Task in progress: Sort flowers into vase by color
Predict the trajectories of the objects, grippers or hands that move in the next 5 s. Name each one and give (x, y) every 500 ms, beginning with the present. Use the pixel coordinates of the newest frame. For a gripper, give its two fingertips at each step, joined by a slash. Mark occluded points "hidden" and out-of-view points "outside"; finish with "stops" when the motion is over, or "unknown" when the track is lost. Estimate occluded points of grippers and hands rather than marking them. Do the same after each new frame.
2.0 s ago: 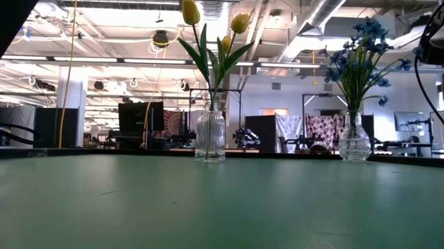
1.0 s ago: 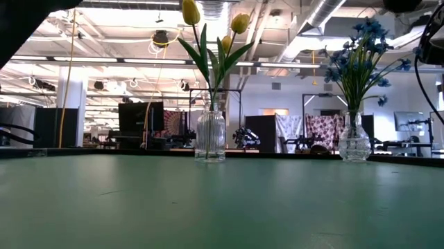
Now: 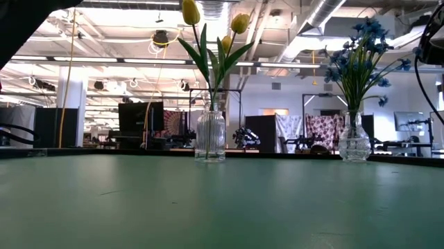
robot's right gripper: outside outside outside outside outside outside outside outside/(400, 23) (374, 4)/(367, 29) (351, 12)/(348, 33) (344, 19)/(343, 26)

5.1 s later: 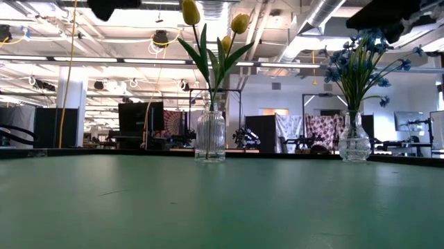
robot's left gripper: (143, 3)/outside (116, 25)/outside (99, 32)/(77, 7) (97, 36)/(68, 9) (99, 38)/(70, 11) (97, 43)/(63, 15) (100, 56)/(70, 33) stops
robot's right gripper: (346, 23)/(345, 25) (351, 41)/(351, 41) (354, 58)/(354, 58) (352, 56)/(352, 56) (350, 68)/(350, 69) (348, 71)/(347, 73) stops

